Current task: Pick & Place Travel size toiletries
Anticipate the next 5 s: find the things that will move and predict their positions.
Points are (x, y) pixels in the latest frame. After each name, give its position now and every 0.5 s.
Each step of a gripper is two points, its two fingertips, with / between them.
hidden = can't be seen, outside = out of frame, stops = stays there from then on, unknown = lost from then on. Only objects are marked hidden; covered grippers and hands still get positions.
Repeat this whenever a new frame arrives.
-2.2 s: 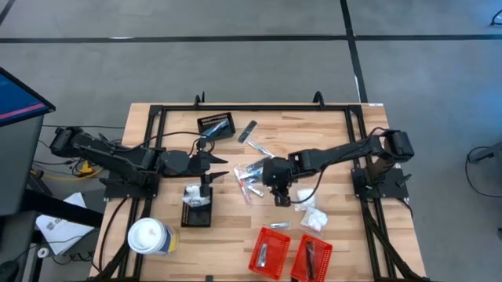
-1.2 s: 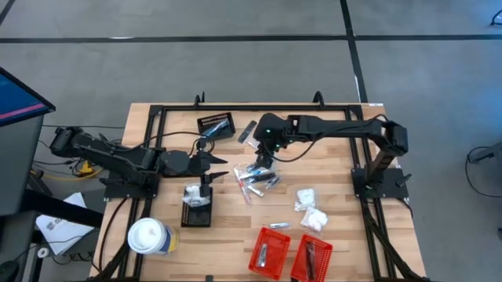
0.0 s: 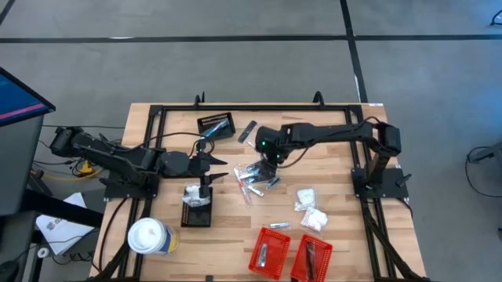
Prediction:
clear-wrapped toothbrush: (263, 151) (263, 151) (263, 151) (263, 151) (263, 151) (263, 152) (263, 154) (246, 140) (230, 125) (218, 120) (214, 125)
robot's left gripper: (228, 164)/(229, 173) (229, 165)/(230, 174) (249, 157)/(250, 165) (260, 142)/(260, 150) (261, 143)/(260, 150) (264, 147)/(262, 156) (263, 151)/(261, 157) (261, 144)/(261, 144) (229, 118)/(229, 119) (208, 124)/(208, 125) (211, 125)/(211, 126)
robot's right gripper: (264, 169)/(266, 164) (263, 173)/(265, 168) (254, 169)/(256, 165) (289, 152)/(290, 147) (297, 153)/(298, 147) stops

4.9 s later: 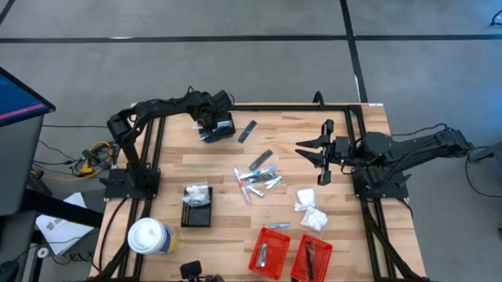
small wrapped toothpaste tube: (255, 190) (255, 190) (255, 190) (255, 190) (255, 190) (255, 190) (255, 190) (255, 190) hidden hidden (263, 178)
robot's left gripper: (211, 125)/(211, 125) (210, 125)/(211, 125) (210, 121)/(213, 124) (214, 119)/(217, 123) (239, 116)/(241, 120) (248, 162)/(248, 167) (254, 185)/(253, 190) (259, 192)/(257, 198) (262, 188)/(258, 199) (258, 189)/(258, 191) (264, 172)/(264, 175)

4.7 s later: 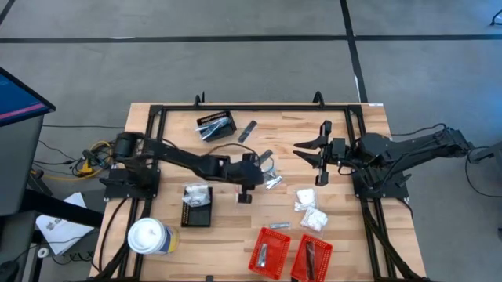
small wrapped toothpaste tube: (260, 180) (265, 177) (267, 175) (269, 169) (270, 168) (270, 168) (270, 170) (271, 179) (273, 206) (275, 239) hidden
robot's left gripper: (262, 179)/(262, 182) (265, 175)/(265, 178) (265, 173)/(265, 177) (271, 167)/(270, 171) (272, 168)/(272, 172) (272, 170)/(271, 173) (272, 168)/(271, 175) (262, 169)/(260, 184) (243, 180)/(241, 196) (240, 184)/(239, 197) (238, 193)/(236, 206)
robot's right gripper: (293, 151)/(294, 146) (283, 156)/(283, 151) (284, 169)/(283, 163) (271, 178)/(272, 160) (263, 180)/(264, 161) (263, 171)/(263, 161) (262, 168)/(263, 165) (269, 171)/(269, 169) (273, 209)/(273, 207) (277, 244)/(275, 243) (277, 253)/(275, 252)

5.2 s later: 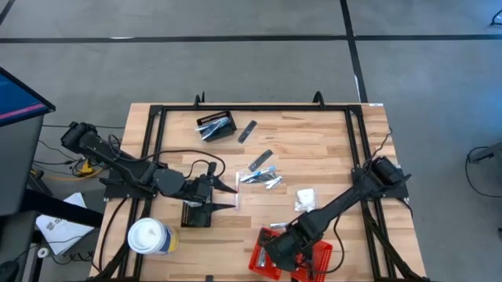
robot's left gripper: (238, 193)/(236, 205) (238, 193)/(236, 205) (238, 193)/(236, 204) (238, 193)/(236, 204) (238, 193)/(236, 204) (239, 191)/(237, 202) (242, 164)/(243, 173) (245, 151)/(247, 157) (257, 156)/(257, 156) (250, 139)/(250, 140) (248, 127)/(248, 127)
robot's right gripper: (277, 254)/(275, 253) (277, 254)/(275, 253) (277, 254)/(274, 253) (276, 255)/(273, 253) (278, 256)/(271, 252) (270, 254)/(264, 250) (248, 202)/(246, 196) (267, 133)/(267, 128) (268, 123)/(268, 119) (266, 128)/(266, 124) (265, 140)/(265, 136)

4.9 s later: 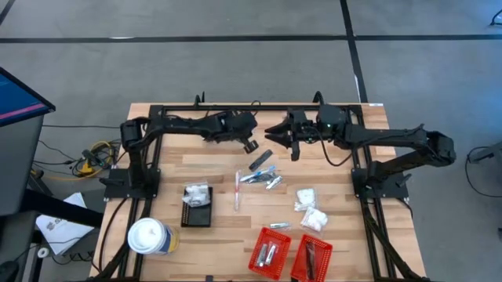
wrapped black comb: hidden (247, 132) hidden hidden hidden (248, 157) (248, 157) (248, 157) (249, 159) (249, 161) (241, 167)
robot's left gripper: (250, 129)/(250, 129) (243, 133)/(243, 133) (246, 141)/(246, 141) (247, 155)/(247, 155) (249, 162)/(249, 162) (240, 154)/(240, 154) (249, 154)/(249, 154) (249, 152)/(249, 152) (251, 161)/(251, 161) (249, 163)/(249, 163) (239, 162)/(239, 162)
robot's right gripper: (265, 136)/(265, 132) (272, 143)/(271, 139) (273, 145)/(272, 140) (273, 145)/(272, 141) (273, 146)/(272, 142) (273, 147)/(272, 142) (262, 162)/(261, 157) (256, 148)/(256, 145) (257, 153)/(257, 152) stops

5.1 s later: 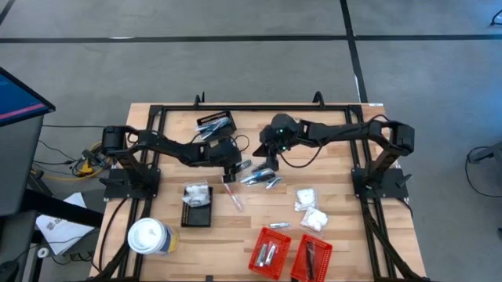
robot's left gripper: (240, 161)/(240, 161) (240, 163)/(240, 163) (239, 158)/(239, 158) (228, 168)/(228, 168) (234, 165)/(234, 165) (244, 168)/(244, 168) (239, 160)/(239, 161) (238, 162)/(238, 162) (237, 162)/(237, 162) (234, 164)/(234, 164) (235, 173)/(235, 173)
robot's right gripper: (253, 155)/(253, 155) (252, 158)/(252, 158) (251, 167)/(251, 164) (250, 166)/(249, 161) (248, 169)/(247, 164) stops

